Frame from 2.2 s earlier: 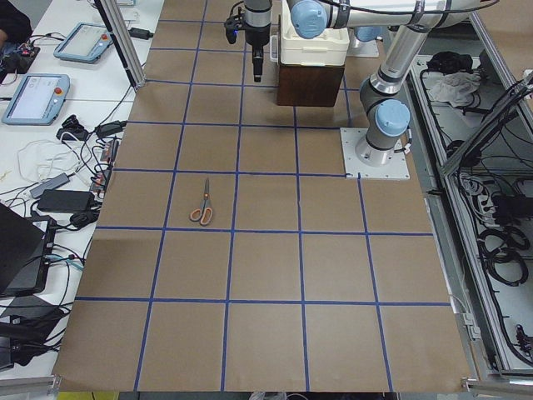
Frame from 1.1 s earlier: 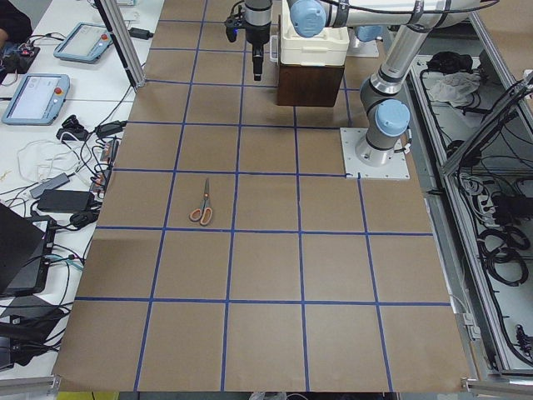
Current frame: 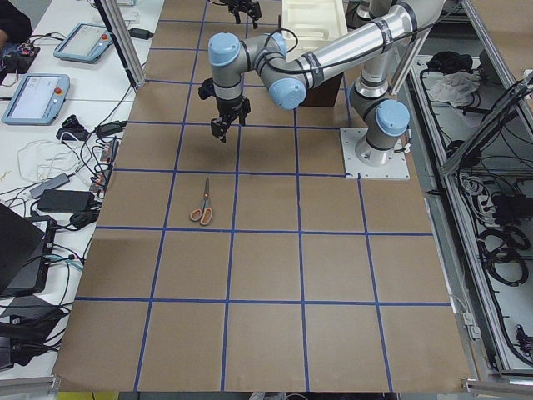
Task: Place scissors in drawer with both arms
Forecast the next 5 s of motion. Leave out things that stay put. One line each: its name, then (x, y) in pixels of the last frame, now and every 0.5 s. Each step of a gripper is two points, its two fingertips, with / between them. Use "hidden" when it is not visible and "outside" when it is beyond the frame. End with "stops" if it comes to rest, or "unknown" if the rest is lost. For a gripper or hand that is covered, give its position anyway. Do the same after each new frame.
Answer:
orange-handled scissors: (203, 206) (203, 206) (203, 206) (203, 206) (203, 206) (203, 206) (202, 204) (200, 202) (198, 199) (201, 176) (204, 150)
robot's left gripper: (225, 140)/(242, 125) (213, 165)/(236, 155) (200, 179)/(225, 176) (196, 193)/(220, 193) (195, 202)/(219, 201) (195, 202)/(218, 202) (196, 202)/(217, 203) (201, 203)/(210, 204) (198, 193)/(206, 194) (198, 169)/(206, 170) (202, 141)/(211, 142)
robot's right gripper: (255, 30)/(239, 26) (260, 34)/(243, 32) (264, 41)/(246, 43) (265, 45)/(247, 49) (268, 46)/(250, 52) (271, 47)/(252, 53) stops

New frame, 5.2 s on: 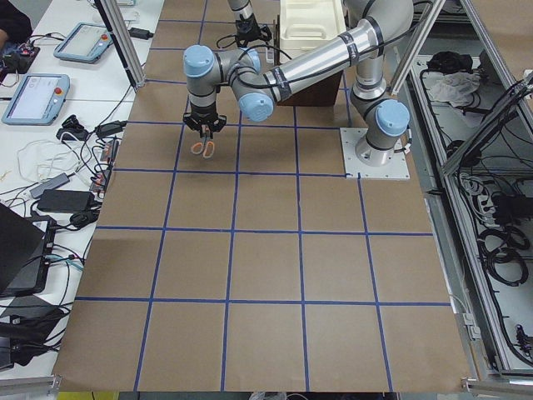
wooden drawer with white handle: (297, 54) (294, 54) (290, 54) (285, 54) (281, 55) (277, 55) (273, 55) (269, 55) (265, 55) stops
robot's right gripper: (268, 51)/(250, 57) (264, 52)/(246, 57) (261, 53)/(243, 57) (257, 53)/(239, 57) (253, 56)/(235, 60) (249, 56)/(231, 60) (244, 56)/(226, 59) (240, 55)/(221, 57) (235, 55)/(216, 56) stops

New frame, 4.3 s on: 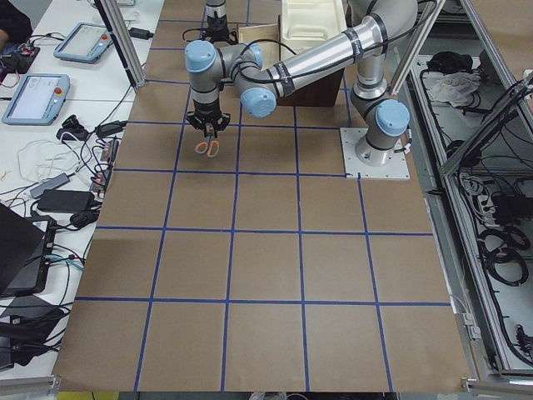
orange-handled scissors: (209, 138) (209, 137) (209, 136) (209, 129) (212, 110) (219, 85) (230, 66) (244, 49) (252, 51) (260, 53) (259, 60)
robot's left gripper: (208, 137)/(216, 137) (208, 137)/(216, 137) (208, 136)/(217, 137) (208, 130)/(216, 130) (209, 109)/(217, 109) (216, 82)/(224, 83) (231, 59)/(238, 60) (243, 48)/(250, 49) (252, 50)/(259, 50) (258, 53)/(265, 53) (254, 52)/(267, 51)
robot's right gripper: (232, 56)/(213, 57) (231, 57)/(212, 58) (231, 53)/(211, 54) (228, 42)/(209, 40) (227, 22)/(209, 16) (229, 1)/outside outside outside outside stops

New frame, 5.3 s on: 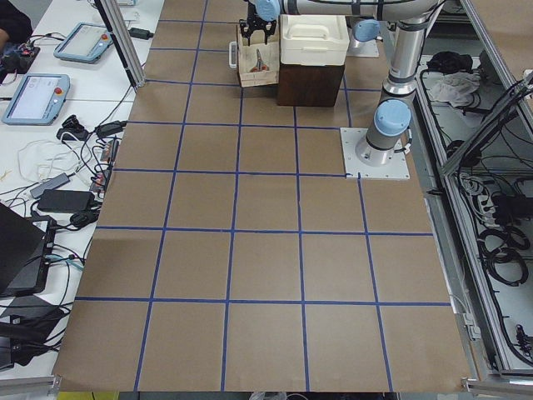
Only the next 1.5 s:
robot's left gripper: (250, 48)/(266, 46) (233, 51)/(247, 44) (228, 70)/(235, 56) (237, 77)/(239, 61)

